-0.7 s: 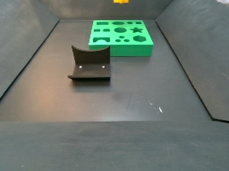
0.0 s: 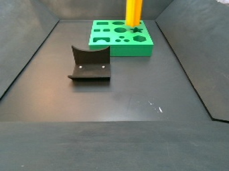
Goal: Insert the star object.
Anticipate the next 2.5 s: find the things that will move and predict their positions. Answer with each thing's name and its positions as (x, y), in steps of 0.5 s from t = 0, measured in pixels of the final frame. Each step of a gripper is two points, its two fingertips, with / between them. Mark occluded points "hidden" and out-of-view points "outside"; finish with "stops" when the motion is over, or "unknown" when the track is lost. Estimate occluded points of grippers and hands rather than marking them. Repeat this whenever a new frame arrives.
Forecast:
yellow star peg: (134, 7) (135, 9) (137, 11) (138, 13) (138, 15) (138, 21)
robot gripper: outside outside outside (135, 0)/(147, 1) (135, 0)/(147, 2) (135, 3)/(146, 8)

